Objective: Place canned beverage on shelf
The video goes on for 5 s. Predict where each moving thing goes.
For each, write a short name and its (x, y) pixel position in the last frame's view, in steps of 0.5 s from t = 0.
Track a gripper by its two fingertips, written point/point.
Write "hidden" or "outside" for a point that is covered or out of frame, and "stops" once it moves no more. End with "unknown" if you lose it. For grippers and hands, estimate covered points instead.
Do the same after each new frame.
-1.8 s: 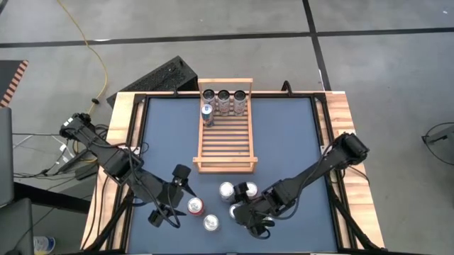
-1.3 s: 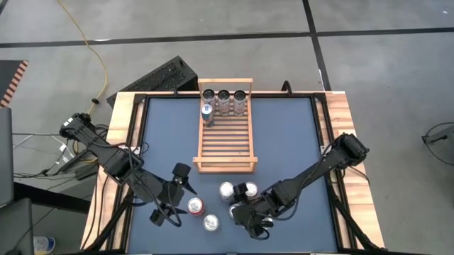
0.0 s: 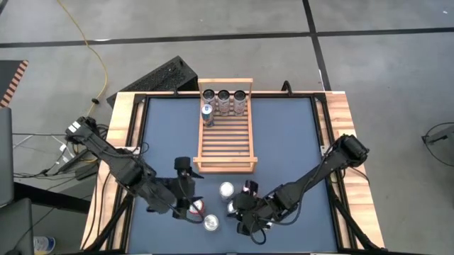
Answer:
slim blue beverage can: (236, 209) (238, 205) (235, 200) (227, 181) (232, 183) (231, 179) (229, 174) (227, 169) (225, 166) (219, 162) (218, 161)
robot's left gripper: (205, 179)/(204, 197) (206, 180)/(207, 197) (204, 183)/(203, 200) (204, 176)/(204, 194) (206, 175)/(207, 193) (214, 169)/(215, 186) (216, 163)/(215, 180) (216, 158)/(217, 174) (218, 160)/(217, 176) (220, 158)/(220, 174) (219, 158)/(220, 171)
robot's right gripper: (230, 212)/(232, 202) (232, 208)/(235, 198) (229, 203)/(231, 193) (228, 184)/(231, 173) (229, 188)/(232, 177) (227, 182)/(230, 171) (223, 177)/(227, 166) (221, 170)/(226, 160) (220, 165)/(225, 156) (215, 163)/(221, 153) (215, 161)/(220, 152)

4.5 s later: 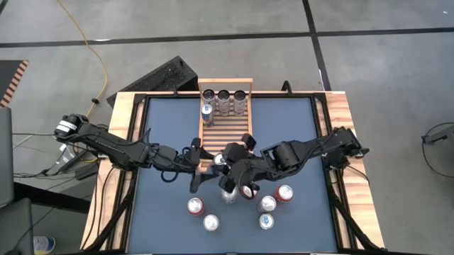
slim blue beverage can: (219, 162) (218, 161) (218, 161) (217, 163) (209, 170) (204, 184) (205, 185) (207, 180) stops
robot's left gripper: (220, 158)/(220, 174) (219, 158)/(220, 171) (219, 158)/(220, 170) (221, 162)/(220, 175) (219, 169)/(213, 183) (214, 185)/(205, 198) (216, 182)/(208, 194) (218, 176)/(210, 189) stops
robot's right gripper: (215, 163)/(221, 153) (215, 161)/(220, 152) (215, 164)/(221, 151) (226, 170)/(231, 154) (241, 187)/(249, 174) (228, 197)/(230, 181) (215, 192)/(217, 173) (209, 187)/(211, 166) (208, 186)/(211, 166) (207, 184)/(209, 169) (208, 181)/(209, 171)

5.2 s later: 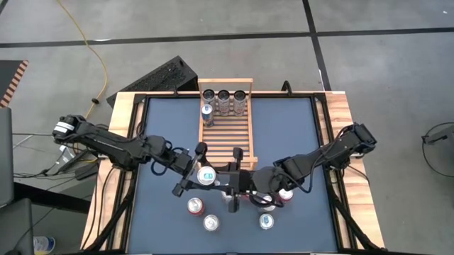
slim blue beverage can: (208, 177) (209, 178) (211, 172) (214, 170) (216, 167) (217, 167) (216, 167) (217, 169) (216, 172) stops
robot's left gripper: (218, 174)/(210, 189) (203, 148)/(201, 164) (196, 146)/(194, 164) (205, 146)/(203, 165) (211, 154)/(207, 172) (206, 154)/(203, 173) (211, 153)/(208, 171) (215, 155)/(211, 173) (217, 159)/(212, 177) (214, 161)/(209, 178) (214, 161)/(209, 178)
robot's right gripper: (208, 182)/(209, 172) (209, 180)/(211, 170) (213, 176)/(214, 167) (215, 173)/(216, 165) (218, 174)/(220, 165) (218, 171)/(220, 162) (218, 171)/(220, 163) (218, 173)/(220, 165) (217, 175)/(219, 167) stops

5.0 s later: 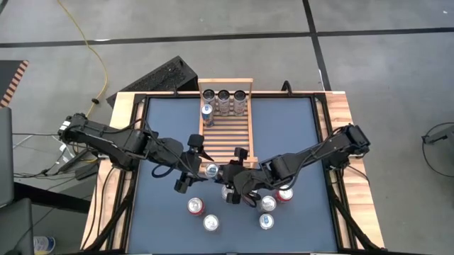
robot's left gripper: (214, 161)/(209, 178) (213, 161)/(208, 178) (213, 161)/(208, 178) (213, 160)/(208, 177) (213, 158)/(208, 175) (217, 163)/(210, 180) (217, 163)/(210, 181) (219, 166)/(212, 184) (219, 168)/(212, 184) (219, 169)/(213, 182) (217, 166)/(212, 179)
robot's right gripper: (217, 177)/(219, 168) (217, 176)/(219, 168) (214, 175)/(216, 167) (215, 175)/(216, 167) (216, 176)/(218, 167) (216, 176)/(218, 168) (217, 176)/(218, 167) (217, 177)/(218, 169) (217, 179)/(218, 170) (217, 181)/(218, 172) (224, 186)/(226, 172)

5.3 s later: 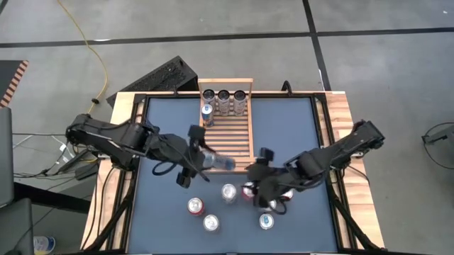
slim blue beverage can: (219, 161) (219, 123) (220, 109) (223, 113) (224, 113) (226, 116) (230, 120) (231, 123) (230, 121) (228, 120) (226, 119)
robot's left gripper: (215, 151)/(212, 165) (212, 105)/(212, 119) (218, 101)/(217, 112) (223, 103)/(221, 114) (224, 103)/(222, 113) (227, 106)/(225, 117) (231, 110)/(229, 121) (231, 112)/(229, 123) (232, 114)/(230, 125) (227, 109)/(226, 119) (226, 109)/(225, 120)
robot's right gripper: (242, 185)/(244, 170) (259, 181)/(263, 167) (257, 172)/(262, 159) (259, 171)/(264, 158) (257, 172)/(263, 159) (278, 140)/(280, 124) (323, 122)/(321, 110) (321, 124)/(319, 114) (308, 133)/(308, 124) stops

